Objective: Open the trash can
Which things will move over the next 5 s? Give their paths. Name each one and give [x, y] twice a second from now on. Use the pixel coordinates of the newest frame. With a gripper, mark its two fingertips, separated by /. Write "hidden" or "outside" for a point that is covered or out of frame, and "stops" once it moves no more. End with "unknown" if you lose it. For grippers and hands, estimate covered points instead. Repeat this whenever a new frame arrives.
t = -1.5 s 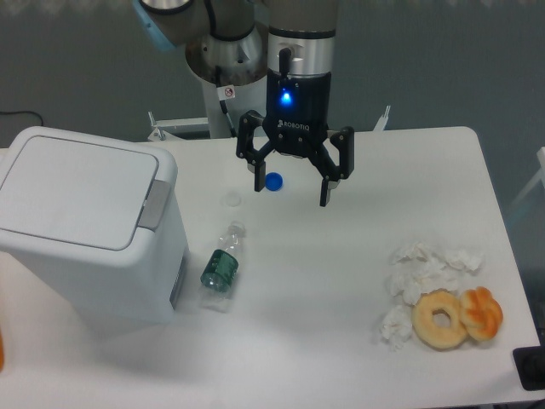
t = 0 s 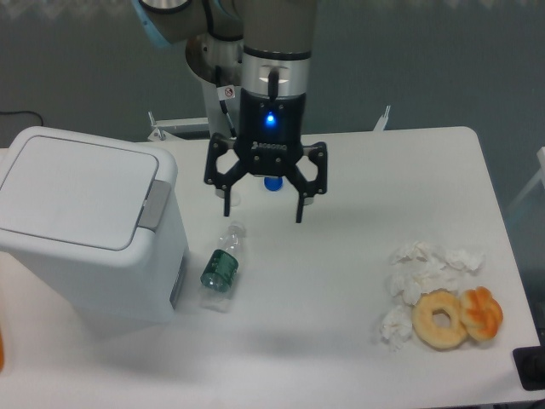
white trash can lid: [76, 192] [76, 192] [76, 192] [76, 192] [76, 192] [76, 192] [24, 150] [16, 152] stops
gripper: [297, 219]/[232, 213] [254, 224]/[189, 217] [240, 224]/[177, 215] [233, 225]/[170, 215] [226, 225]/[164, 215] [227, 226]/[164, 216] [225, 226]/[164, 215] [226, 226]/[164, 216] [246, 221]/[180, 211] [287, 221]/[221, 209] [335, 216]/[275, 203]

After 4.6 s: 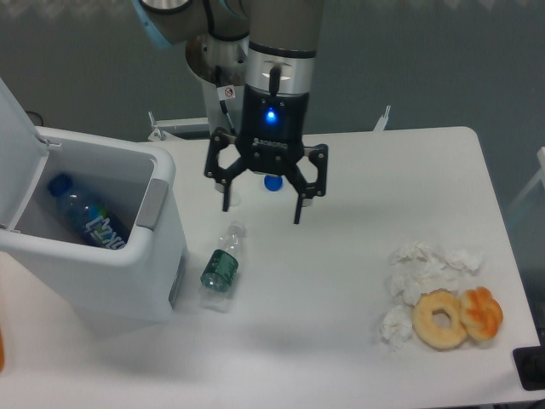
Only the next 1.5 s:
gripper: [291, 221]/[225, 209] [338, 214]/[278, 202] [354, 210]/[298, 197] [353, 208]/[298, 195]

